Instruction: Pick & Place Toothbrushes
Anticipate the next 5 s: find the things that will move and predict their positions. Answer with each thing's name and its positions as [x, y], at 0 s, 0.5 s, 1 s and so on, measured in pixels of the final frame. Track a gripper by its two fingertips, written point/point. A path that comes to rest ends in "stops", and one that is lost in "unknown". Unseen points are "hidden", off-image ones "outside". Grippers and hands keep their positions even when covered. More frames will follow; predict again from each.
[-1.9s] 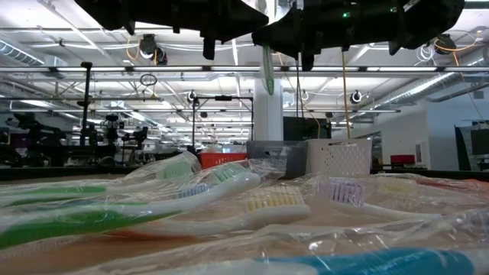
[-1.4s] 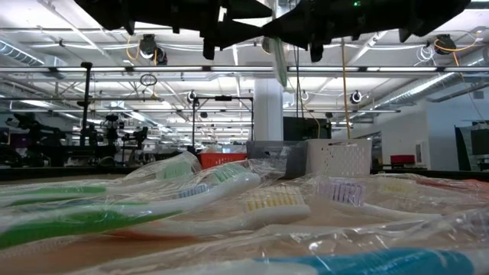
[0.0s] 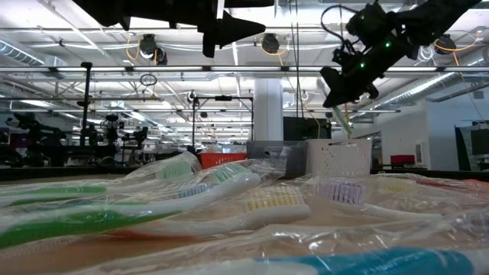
robot's left gripper: [264, 27]/[272, 2] [264, 27]/[272, 2] [264, 27]/[272, 2] [263, 32]/[272, 8] [263, 32]/[271, 8] [263, 34]/[271, 10] stops
robot's right gripper: [326, 105]/[327, 106] [332, 138]/[332, 138] [331, 146]/[334, 146] [329, 145]/[334, 146] [314, 122]/[318, 125] [336, 99]/[335, 105] [426, 118]/[417, 128] outside/[479, 151] outside outside outside

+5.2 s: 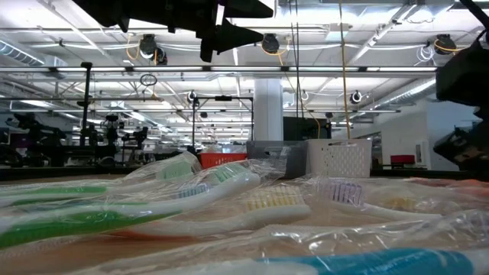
orange wrapped toothbrush: [443, 192] [402, 95] [369, 37] [341, 14] [318, 15] [297, 15] [284, 16] [278, 18] [275, 23] [253, 44] [217, 73]
robot's left gripper: [262, 36]/[271, 13] [262, 36]/[271, 13] [263, 35]/[271, 12] [263, 32]/[271, 8] [264, 18]/outside [263, 11]/outside [263, 6]/outside outside outside [260, 8]/[260, 8] [213, 53]/[213, 52]
robot's right gripper: outside [420, 93]/[420, 93] [370, 31]/[370, 31] [342, 7]/[342, 7] [318, 10]/[318, 10] [300, 10]/[300, 10] [280, 12]/[280, 12] [279, 14]/[279, 14] [279, 14]/[279, 15] [278, 8]/[281, 24] [277, 25]/[283, 40]

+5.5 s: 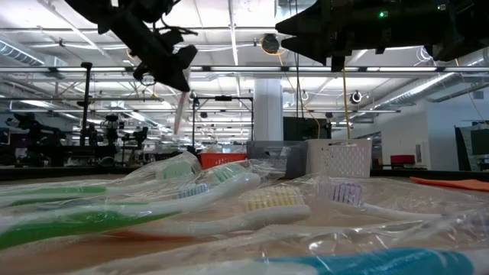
orange wrapped toothbrush: [182, 102] [178, 121] [184, 133] [187, 137] [188, 137] [199, 148] stops
robot's left gripper: [190, 90]/[190, 90] [184, 111]/[184, 111] [193, 123]/[193, 123] [194, 134]/[194, 134] [191, 133]/[197, 135] [188, 132]/[197, 134] [169, 106]/[174, 102] [121, 85]/[124, 79] [39, 57]/[43, 44] outside outside
robot's right gripper: [277, 31]/[282, 45] [277, 32]/[282, 46] [276, 39]/[282, 52] [276, 40]/[282, 53] [276, 40]/[282, 53] [276, 40]/[282, 53] [276, 41]/[282, 53] stops

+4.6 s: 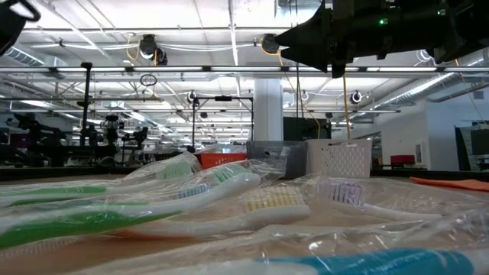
gray wrapped toothbrush: [19, 189] [19, 189] [19, 173] [19, 157] [86, 119] [196, 66] [242, 52] [261, 53] [271, 58] [271, 61] [269, 62]
robot's left gripper: outside outside outside outside [99, 109]/[99, 109] [221, 43]/[221, 43] [257, 25]/[257, 25] [277, 30]/[277, 30] [278, 35]/[278, 35] [271, 43]/[274, 39] [255, 65]/[265, 55]
robot's right gripper: [276, 43]/[282, 55] [276, 44]/[282, 56] [277, 46]/[282, 57] [277, 46]/[282, 57] [277, 46]/[282, 58] [276, 37]/[279, 52] [276, 8]/[277, 27] [266, 9]/[267, 26] [265, 24]/[265, 24] [265, 27]/[265, 27] [263, 30]/[263, 30]

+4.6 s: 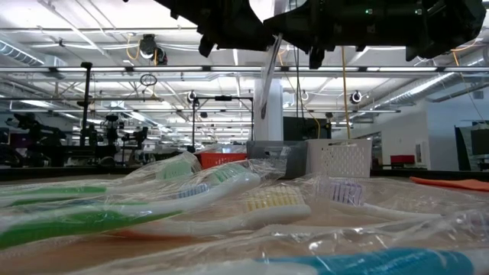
gray wrapped toothbrush: [270, 61] [269, 63] [259, 66] [246, 79] [231, 102] [231, 118] [230, 123] [225, 132] [224, 133] stops
robot's left gripper: [268, 47]/[273, 42] [248, 74]/[257, 64] [236, 77]/[243, 65] [224, 73]/[228, 58] [217, 67]/[218, 49] stops
robot's right gripper: [265, 27]/[265, 27] [263, 33]/[263, 33] [259, 41]/[260, 41] [245, 63]/[245, 63] [231, 92]/[231, 92] [234, 102]/[234, 102] [236, 102]/[236, 103] [225, 121]/[226, 122] [225, 119]/[226, 120] [221, 115]/[227, 121] [218, 109]/[227, 118]

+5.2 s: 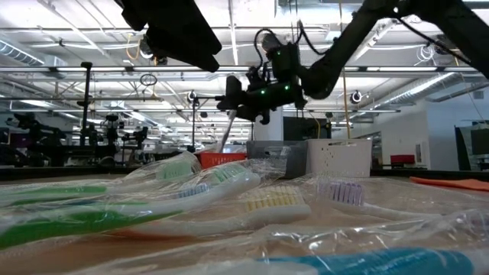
gray wrapped toothbrush: [225, 137] [249, 140] [263, 144] [264, 144] [264, 145] [264, 145] [264, 145] hidden hidden hidden hidden
robot's right gripper: [222, 105]/[231, 112] [236, 96]/[245, 99] [241, 107]/[250, 110] [255, 118]/[263, 119] [284, 135]/[291, 135] [286, 140]/[292, 138] [275, 140]/[281, 139] [268, 124]/[273, 124] [272, 140]/[276, 140] [264, 137]/[268, 138] [263, 131]/[267, 133]

